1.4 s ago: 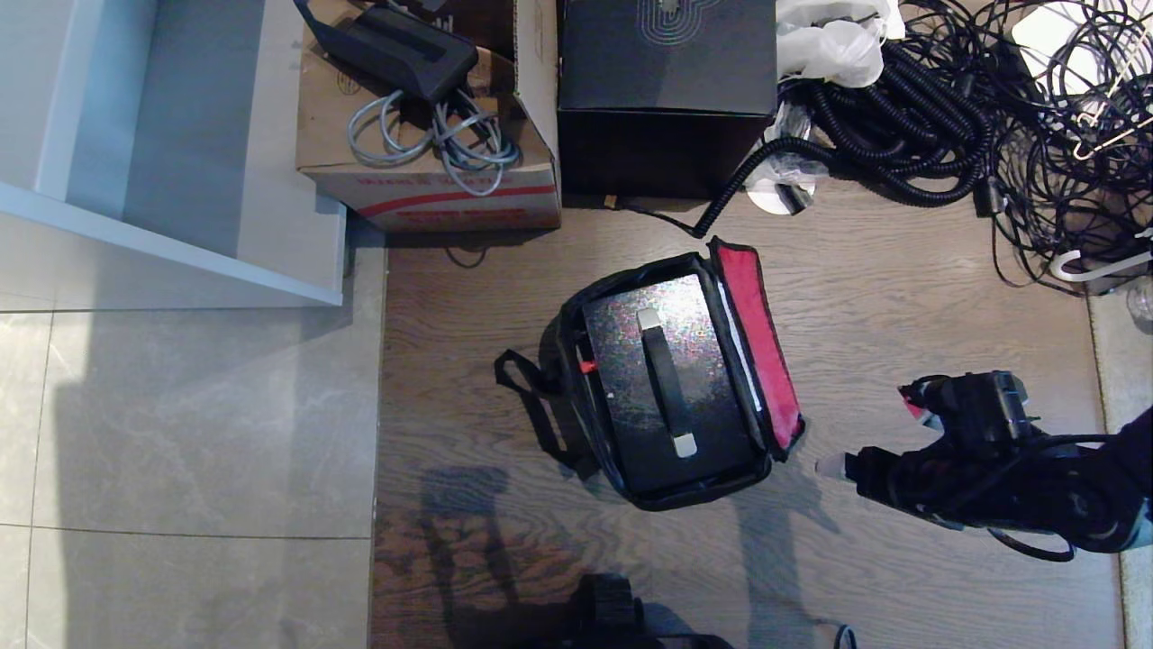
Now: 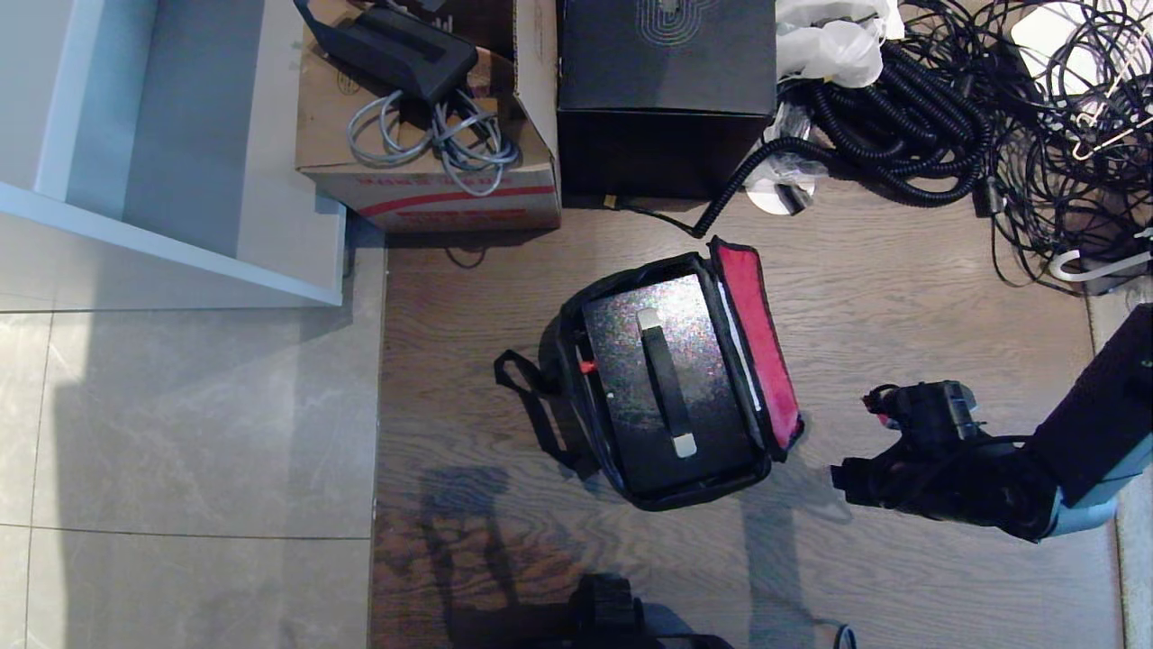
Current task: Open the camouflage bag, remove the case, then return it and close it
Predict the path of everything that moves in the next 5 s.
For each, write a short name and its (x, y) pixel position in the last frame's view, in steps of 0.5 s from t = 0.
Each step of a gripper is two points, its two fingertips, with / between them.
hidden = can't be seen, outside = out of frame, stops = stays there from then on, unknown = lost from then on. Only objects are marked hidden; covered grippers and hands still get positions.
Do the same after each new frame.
robot's right gripper: (825, 495)/(906, 500) (798, 470)/(876, 477) (781, 464)/(850, 486) (797, 442)/(861, 467) (773, 442)/(835, 468) (764, 432)/(830, 453) (774, 445)/(825, 459) (800, 448)/(801, 448) (790, 429)/(807, 433) (748, 440)/(798, 453) (742, 441)/(805, 457)

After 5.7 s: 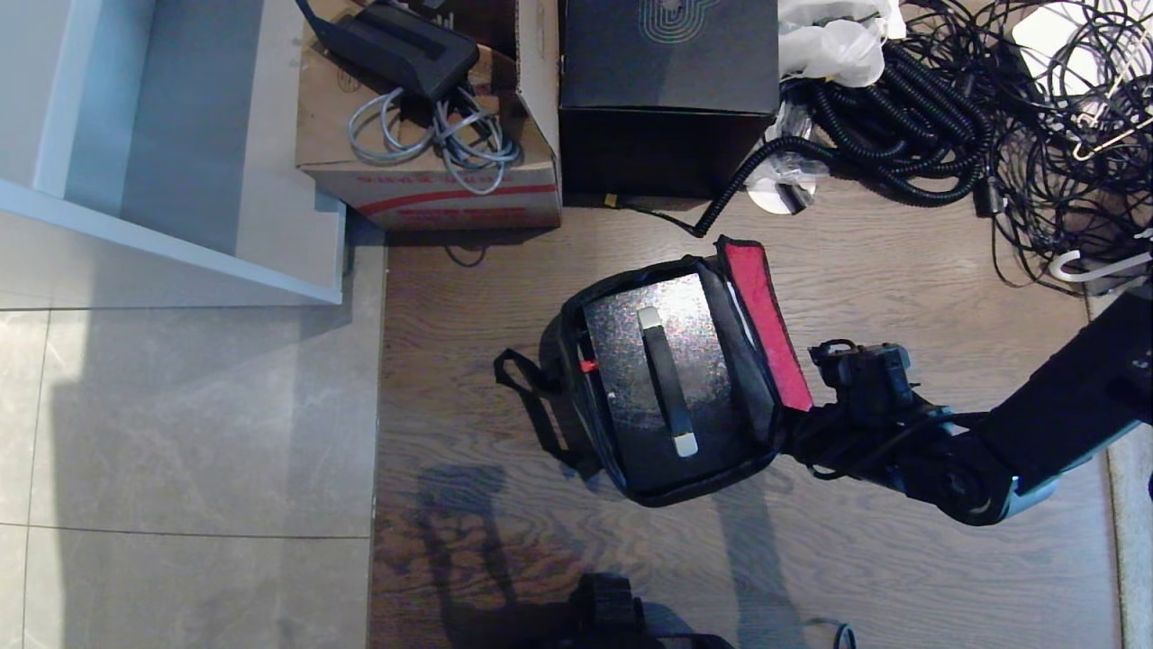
camouflage bag with red-lined lid: (683, 373) (701, 371) (719, 370) (745, 365) (760, 364) stops
black case with strap handle: (668, 384) (693, 385) (717, 386) (747, 382) (766, 381) stops
robot's right gripper: (785, 443)/(787, 444) (798, 439)/(800, 440) (851, 416)/(853, 416) (890, 386)/(892, 386) (848, 391)/(879, 402) (856, 352)/(892, 386) (908, 332)/(936, 389) (892, 353)/(907, 418) (890, 338)/(892, 404) (882, 353)/(882, 388) (892, 355)/(892, 358)

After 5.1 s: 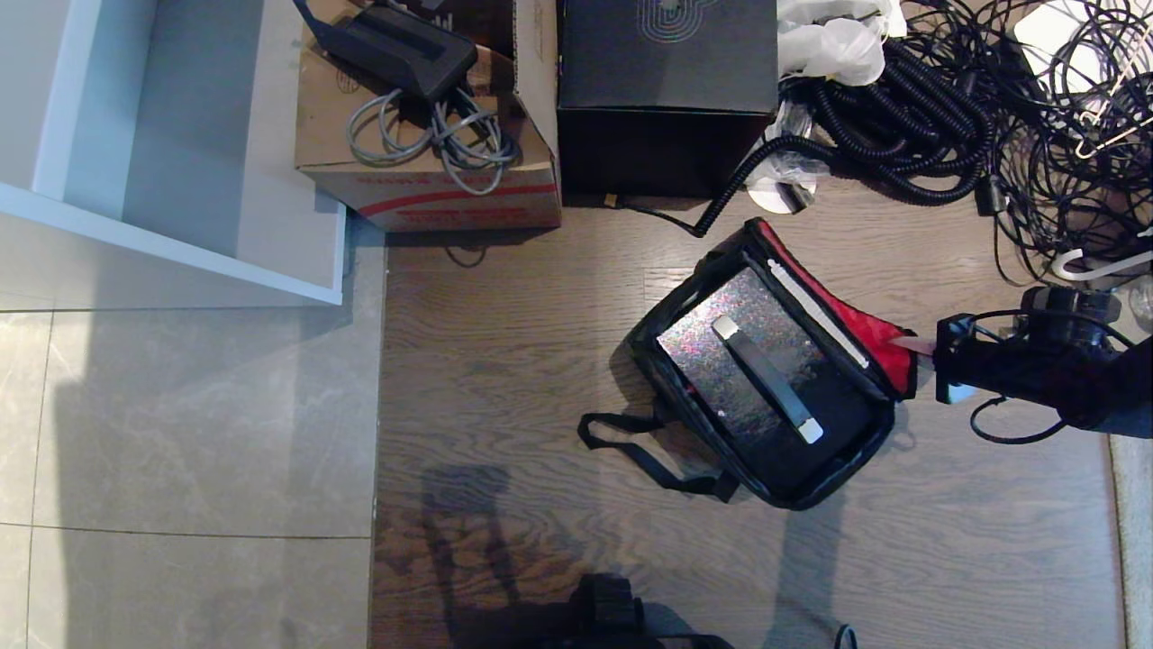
camouflage bag with red-lined lid: (766, 364) (789, 365) (793, 373) (810, 361) (801, 358) (764, 368) stops
robot's right gripper: (895, 353)/(895, 355) (920, 411)/(922, 413) (924, 450)/(925, 450) (924, 494)/(935, 486) (882, 531)/(907, 486) (914, 456)/(963, 468) (915, 381)/(949, 449) (893, 376)/(917, 444) (883, 348)/(898, 412) (878, 344)/(884, 387) (896, 351)/(896, 353)

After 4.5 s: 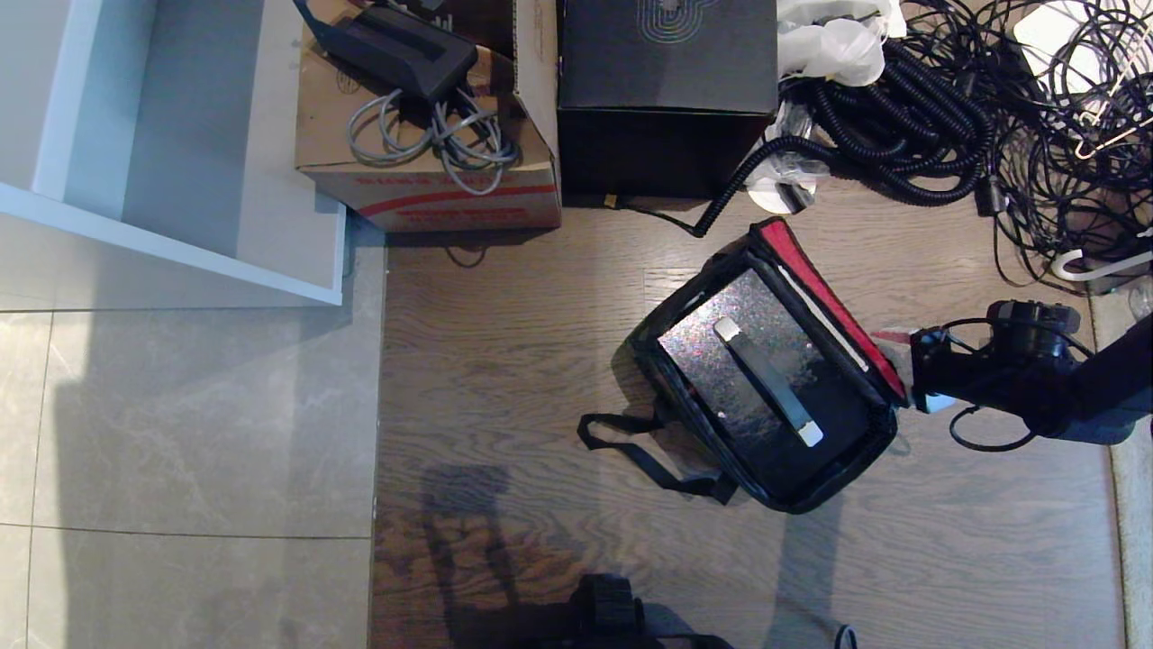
camouflage bag with red-lined lid: (764, 368) (769, 368) (774, 368) (774, 379) (754, 414) (740, 415) stops
black case with strap handle: (767, 384) (767, 385) (766, 385) (758, 396) (735, 428) stops
robot's right gripper: (878, 342)/(885, 388) (894, 352)/(895, 354) (897, 384)/(899, 386) (860, 470)/(862, 471) (861, 559)/(889, 549) (779, 555)/(819, 535) (908, 508)/(935, 509) (1105, 623)/(1107, 623) outside outside outside

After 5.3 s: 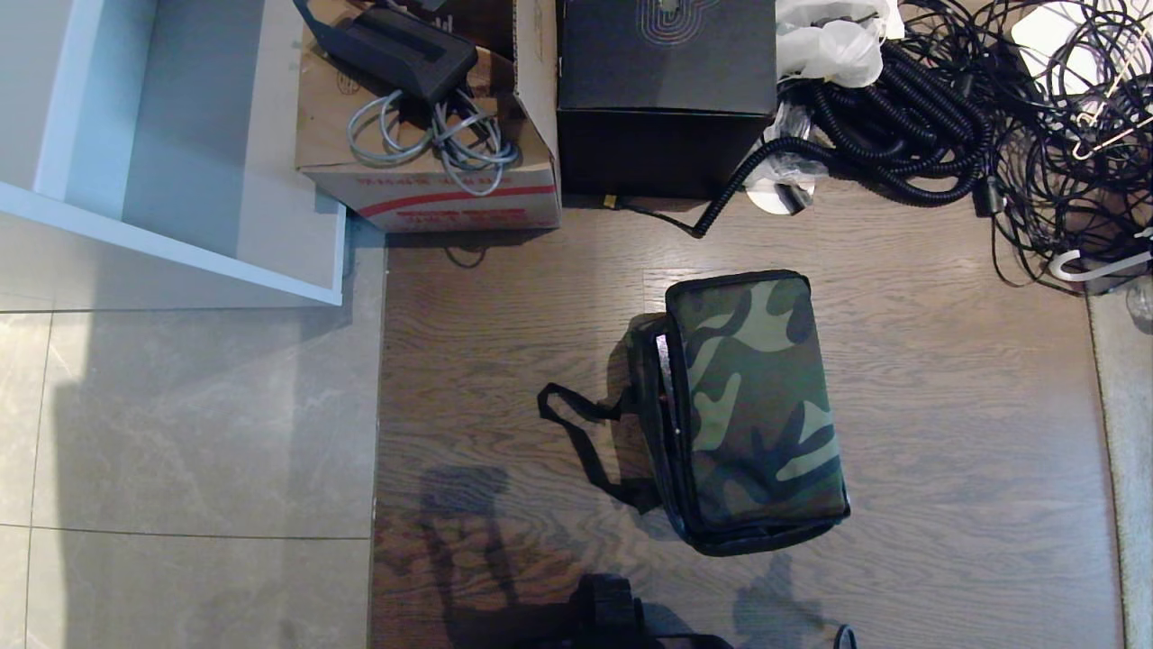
camouflage bag with red-lined lid: (740, 415) (740, 415) (738, 418) (735, 422) (729, 433) (721, 451) (713, 471) (708, 491) (706, 512) (704, 536) (703, 559)
black case with strap handle: (735, 431) (735, 431) (732, 434) (729, 438) (723, 449) (715, 466) (707, 485) (703, 503) (700, 525) (699, 548) (697, 572)

